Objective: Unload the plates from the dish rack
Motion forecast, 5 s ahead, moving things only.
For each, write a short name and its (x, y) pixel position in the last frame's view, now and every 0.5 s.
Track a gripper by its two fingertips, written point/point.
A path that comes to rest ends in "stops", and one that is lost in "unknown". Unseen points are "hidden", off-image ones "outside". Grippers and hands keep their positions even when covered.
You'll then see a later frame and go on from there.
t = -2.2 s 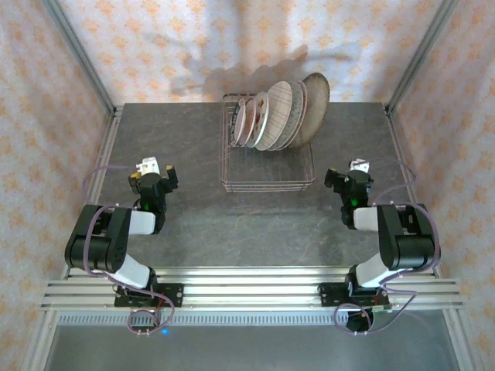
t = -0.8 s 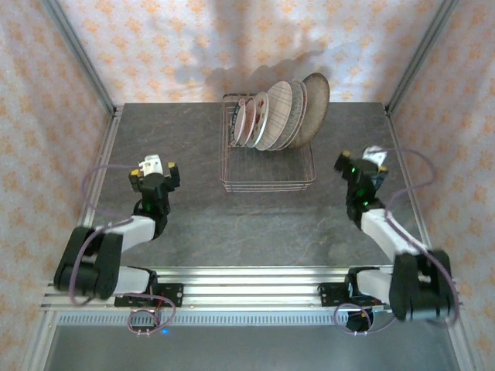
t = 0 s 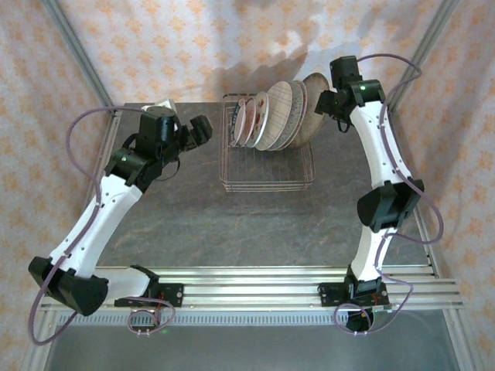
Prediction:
large brown speckled plate: (308, 111) (308, 111) (307, 110) (306, 110) (306, 110) (308, 108) (326, 95) (355, 90) (356, 90) (348, 89) (339, 86)
robot's left gripper: (176, 136)/(204, 124) (192, 136)/(214, 133) (192, 131)/(214, 128) (192, 131)/(213, 129) (191, 133)/(213, 130) (191, 133)/(213, 130) (194, 134)/(215, 129) (239, 140)/(256, 126) (302, 145)/(310, 130) (314, 127)/(316, 116) (309, 117)/(309, 110)
robot's right gripper: (325, 109)/(348, 116) (321, 104)/(335, 108) (318, 108)/(327, 110) (320, 110)/(322, 110) (317, 108)/(320, 109) (321, 108)/(323, 108) (344, 95)/(347, 95) (377, 96)/(380, 97) (379, 102)/(381, 104) (372, 103)/(374, 105) (361, 99)/(363, 101)

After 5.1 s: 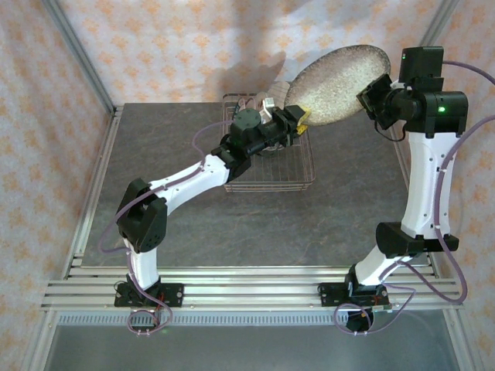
large brown speckled plate: (337, 85) (328, 80) (263, 69) (198, 75) (163, 103) (170, 127) (174, 137) (177, 133) (180, 131) (181, 134) (182, 134)
robot's left gripper: (309, 115)/(309, 111) (299, 107)/(299, 104) (254, 100)/(253, 97) (175, 95)/(174, 93) (152, 131)/(152, 128) (159, 146)/(160, 144) (162, 148)/(163, 146) (166, 144)/(166, 142) (168, 150)/(169, 142) (168, 159)/(172, 145) (162, 160)/(171, 139)
robot's right gripper: (361, 99)/(363, 101) (352, 88)/(357, 98) (341, 71)/(355, 90) (282, 100)/(304, 98) (233, 125)/(258, 107) (231, 124)/(257, 107) (233, 124)/(259, 107) (234, 123)/(261, 106) (233, 123)/(261, 107) (238, 120)/(267, 105) (291, 84)/(319, 88)

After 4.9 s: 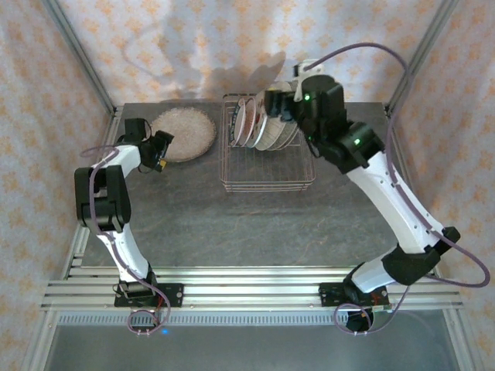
multicoloured patterned plate: (289, 115) (289, 115) (289, 115) (289, 115) (289, 115) (289, 115) (290, 114) (291, 112) (302, 97) (316, 99) (329, 100)
robot's left gripper: (164, 161)/(171, 141) (169, 148)/(182, 127) (201, 142)/(219, 130) (197, 132)/(213, 124) (197, 132)/(214, 124) (199, 132)/(216, 124) (199, 131)/(216, 123) (201, 129)/(216, 121) (202, 130)/(217, 120) (211, 130)/(224, 119) (277, 152)/(287, 134)
robot's right gripper: (271, 92)/(302, 91) (316, 88)/(332, 94) (308, 95)/(317, 99) (305, 98)/(311, 100) (305, 98)/(309, 100) (304, 98)/(308, 100) (306, 98)/(306, 98) (307, 95)/(307, 95) (320, 82)/(320, 82) (334, 78)/(334, 78) (352, 83)/(352, 83)

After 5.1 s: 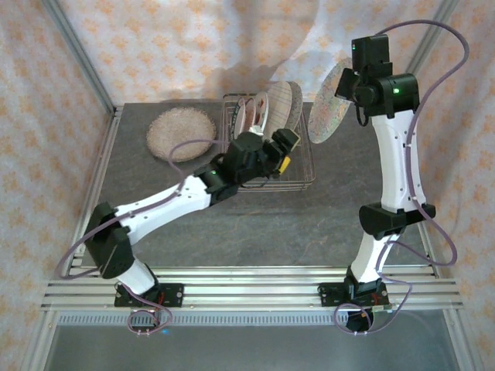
multicoloured patterned plate: (332, 100) (337, 105) (343, 110) (344, 106) (349, 111) (336, 105) (295, 84) (220, 83) (174, 101) (171, 115) (177, 128)
robot's left gripper: (288, 156)/(296, 137) (317, 158)/(317, 137) (326, 150)/(324, 135) (323, 130)/(323, 130) (327, 128)/(327, 126) (313, 123)/(313, 121) (273, 94)/(273, 93) (198, 98)/(198, 97) (157, 121)/(157, 120) (157, 129)/(157, 128) (164, 139)/(164, 138)
robot's right gripper: (355, 85)/(355, 85) (369, 95)/(369, 95) (376, 99)/(376, 99) (381, 108)/(381, 108) (387, 105)/(398, 114) (378, 96)/(399, 114) (336, 95)/(357, 106) (277, 105)/(298, 106) (243, 116)/(265, 109) (241, 111)/(263, 103) (241, 110)/(264, 103)

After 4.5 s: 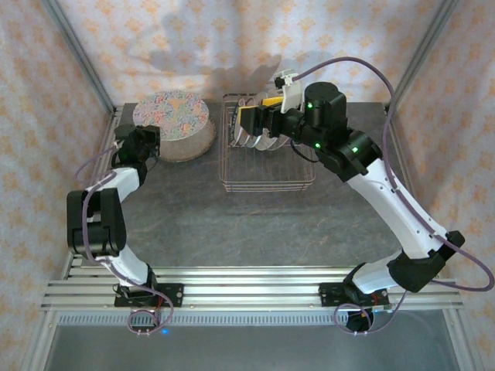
multicoloured patterned plate: (171, 115) (177, 128) (179, 129) (180, 130) (181, 131) stops
robot's left gripper: (157, 129)/(157, 128) (164, 139)/(164, 138) (166, 140)/(166, 139) (167, 142)/(167, 141) (168, 141)/(168, 138) (169, 146)/(171, 138) (169, 152)/(171, 142) (168, 157)/(171, 146) (167, 159)/(170, 148) (161, 150)/(165, 138) (194, 128)/(207, 114)
robot's right gripper: (241, 111)/(263, 103) (241, 110)/(264, 103) (240, 111)/(263, 104) (240, 111)/(263, 104) (240, 113)/(263, 107) (240, 113)/(263, 107) (240, 112)/(264, 106) (242, 111)/(265, 106) (247, 109)/(272, 105) (303, 98)/(323, 105) (302, 103)/(314, 108)

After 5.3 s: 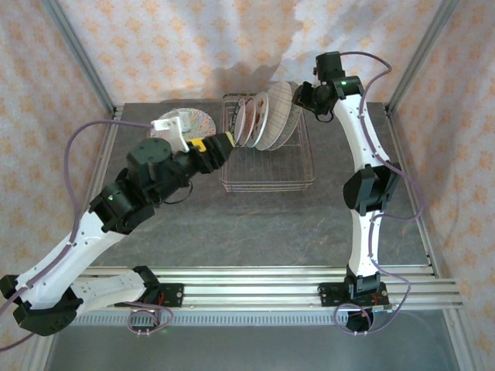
white plate with dark speckles: (284, 116) (284, 116) (284, 116) (289, 111) (308, 100) (335, 93) (353, 98) (353, 107) (353, 107) (341, 107) (316, 88)
robot's left gripper: (208, 138)/(228, 134) (225, 141)/(251, 145) (225, 140)/(251, 144) (225, 141)/(253, 144) (257, 151)/(277, 140) (282, 152)/(289, 129) (318, 144)/(320, 121) (330, 133)/(330, 125) (328, 124)/(327, 122) (317, 121)/(317, 120) (270, 95)/(270, 94)
robot's right gripper: (296, 101)/(306, 106) (296, 106)/(301, 109) (300, 108)/(300, 108) (304, 104)/(304, 104) (327, 91)/(327, 91) (357, 91)/(357, 91) (379, 98)/(379, 99) (377, 109)/(377, 109) (380, 114)/(381, 115) (379, 104)/(396, 126) (358, 95)/(376, 111)

